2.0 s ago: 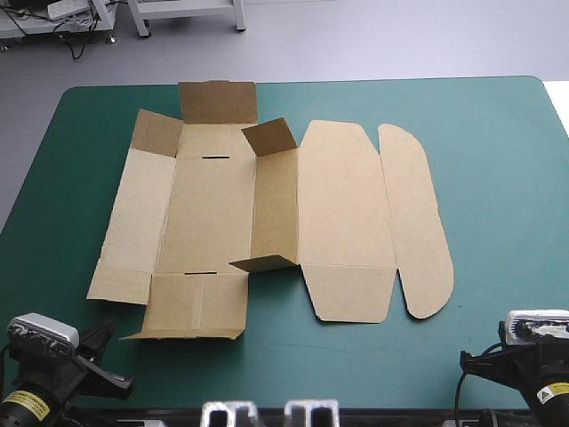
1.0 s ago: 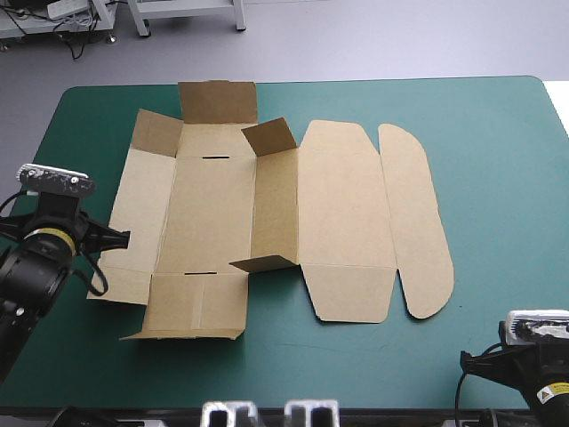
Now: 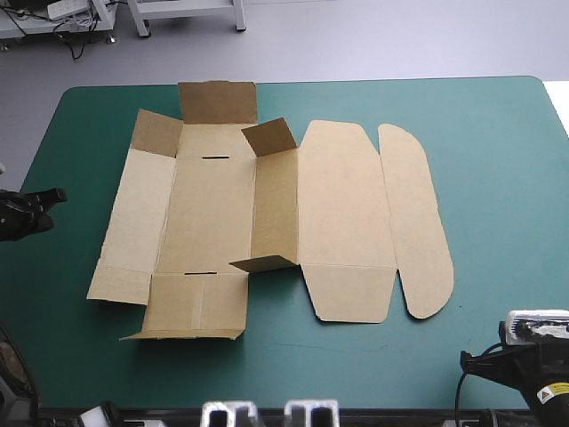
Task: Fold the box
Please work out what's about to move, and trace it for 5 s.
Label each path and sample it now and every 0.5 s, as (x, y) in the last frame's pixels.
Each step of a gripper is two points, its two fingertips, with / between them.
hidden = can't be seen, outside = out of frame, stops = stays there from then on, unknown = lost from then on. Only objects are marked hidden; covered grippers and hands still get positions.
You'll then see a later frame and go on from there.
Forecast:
brown cardboard box: (271, 214) (272, 214) (273, 214) (271, 215) (273, 221) (307, 240) (320, 255) (320, 268) (320, 280) stops
left gripper: (52, 219)/(51, 228) (91, 226)/(89, 234) (131, 234)/(128, 241) (148, 231)/(144, 237) (146, 207)/(142, 210) (201, 160)/(197, 159) (232, 150)/(229, 146) (249, 163)/(248, 156) (266, 176)/(266, 166) (266, 190)/(266, 175) (266, 192)/(266, 176)
right gripper: (501, 323)/(506, 323) (501, 323)/(506, 323) (501, 323)/(506, 323) (500, 323)/(506, 323) (498, 324)/(504, 324) (493, 328)/(498, 328) (490, 283)/(494, 285) (489, 209)/(492, 212) (487, 135)/(488, 140) (451, 121)/(452, 127) (430, 150)/(431, 155)

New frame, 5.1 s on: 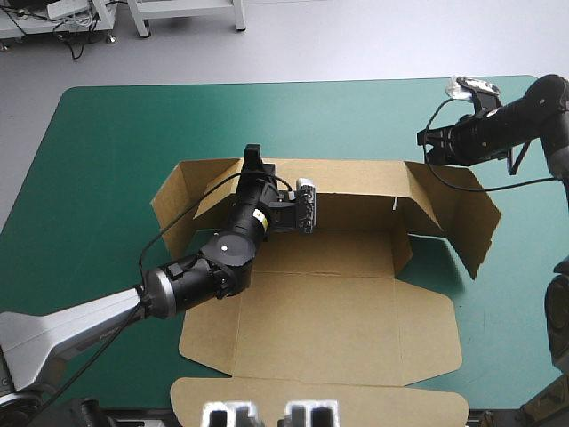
brown cardboard box: (322, 283) (310, 286) (309, 286) (305, 286) (296, 287) (300, 287) (316, 288) (323, 286) (323, 283) stops
left gripper: (266, 192)/(266, 176) (266, 192)/(266, 176) (266, 192)/(266, 176) (266, 192)/(266, 176) (267, 193)/(267, 177) (270, 194)/(270, 178) (274, 193)/(275, 176) (280, 189)/(284, 172) (288, 191)/(296, 162) (291, 185)/(296, 139) (278, 159)/(271, 99)
right gripper: (427, 156)/(429, 161) (414, 203)/(415, 210) (397, 242)/(398, 248) (394, 248)/(394, 254) (390, 259)/(389, 261) (388, 250)/(394, 248) (393, 224)/(400, 233) (401, 202)/(410, 212) (405, 197)/(412, 206) stops

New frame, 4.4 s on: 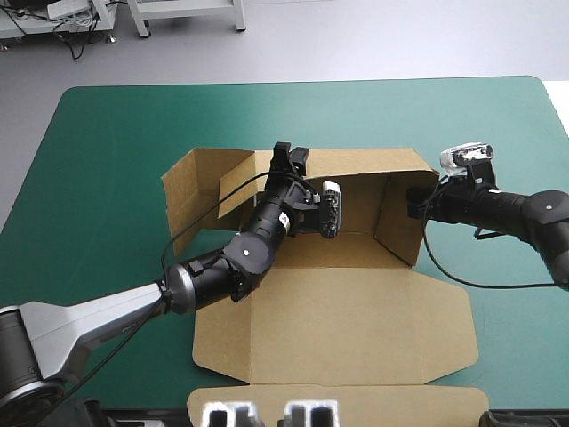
brown cardboard box: (324, 282) (326, 281) (328, 281) (330, 281) (331, 283) (329, 283) (328, 283) (328, 283) (322, 277) (296, 253) (293, 224)
left gripper: (295, 193)/(303, 150) (282, 167)/(278, 111) (268, 140)/(254, 71) (221, 132)/(203, 72) (121, 155)/(112, 138) (109, 168)/(103, 159) (100, 176)/(97, 179) (111, 172)/(108, 178) (108, 165)/(105, 172) (99, 142)/(97, 149) (119, 118)/(117, 125)
right gripper: (406, 195)/(413, 204) (408, 194)/(414, 202) (409, 193)/(415, 201) (403, 190)/(409, 197) (384, 184)/(391, 188) (380, 141)/(398, 145) (391, 158)/(408, 164) (387, 184)/(403, 188) (379, 189)/(387, 189) (366, 160)/(374, 163) (375, 130)/(382, 133)

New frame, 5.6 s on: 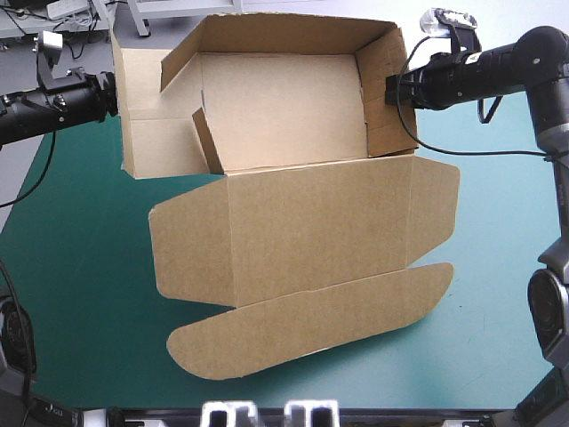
brown cardboard box: (290, 190) (302, 202) (299, 196) (294, 200) (290, 205) (286, 210) (285, 201) (285, 207) (285, 219) (286, 230) (287, 233)
left gripper: (142, 89)/(140, 96) (177, 98)/(175, 104) (179, 101)/(177, 108) (188, 110)/(181, 120) (196, 119)/(185, 133) (197, 138)/(184, 150) (195, 143)/(184, 149) (198, 146)/(191, 150) (211, 152)/(204, 155) (224, 158)/(217, 159) (232, 160)/(225, 161)
right gripper: (386, 94)/(393, 99) (376, 106)/(384, 109) (374, 103)/(382, 107) (360, 104)/(367, 107) (346, 105)/(353, 108) (331, 108)/(338, 111) (336, 105)/(343, 108) (342, 115)/(349, 118) (347, 130)/(354, 132) (351, 144)/(359, 146) (351, 152)/(359, 153)

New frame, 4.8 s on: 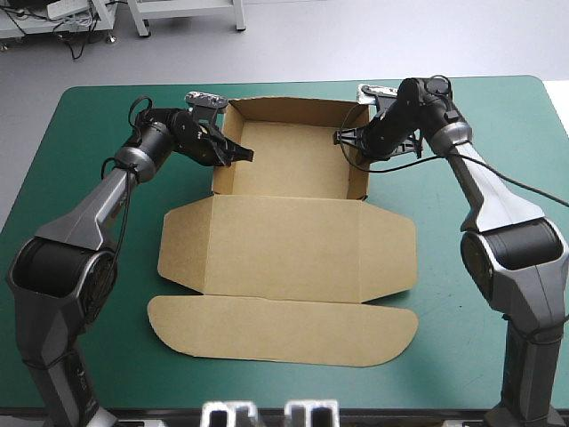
brown cardboard box: (286, 236) (288, 230) (289, 223) (287, 217) (287, 215) (287, 215) (286, 215) (286, 215) (292, 215) (356, 213) (419, 212)
left gripper: (230, 161)/(224, 162) (233, 160)/(227, 161) (239, 155)/(229, 159) (252, 141)/(225, 153) (250, 139)/(222, 150) (241, 127)/(216, 138) (230, 117)/(208, 128) (178, 163)/(166, 169) (147, 227)/(136, 237) (127, 267)/(121, 276) (108, 307)/(107, 316)
right gripper: (354, 151)/(361, 153) (349, 152)/(357, 153) (343, 151)/(352, 153) (333, 141)/(348, 148) (332, 137)/(348, 145) (336, 127)/(354, 136) (339, 118)/(359, 128) (340, 126)/(360, 135) (353, 148)/(360, 148) (420, 138)/(428, 139) (488, 128)/(496, 130)

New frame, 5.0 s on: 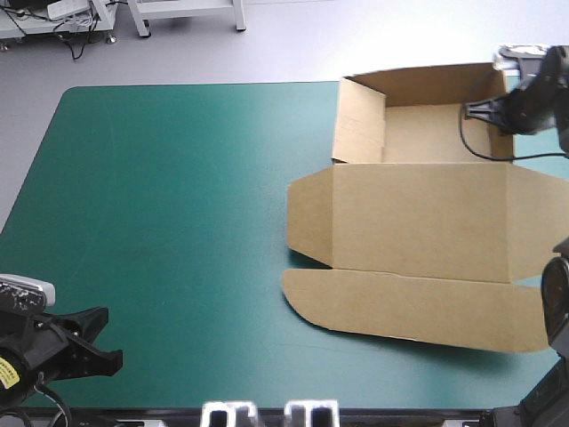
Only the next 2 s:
brown cardboard box: (425, 212) (468, 256) stops
left gripper: (106, 310)/(106, 319) (122, 330)/(122, 339) (125, 332)/(125, 340) (115, 328)/(116, 336) (110, 342)/(113, 349)
right gripper: (494, 127)/(502, 129) (547, 178)/(555, 181) (542, 176)/(566, 186) (554, 150)/(567, 159) (515, 266)/(527, 269)

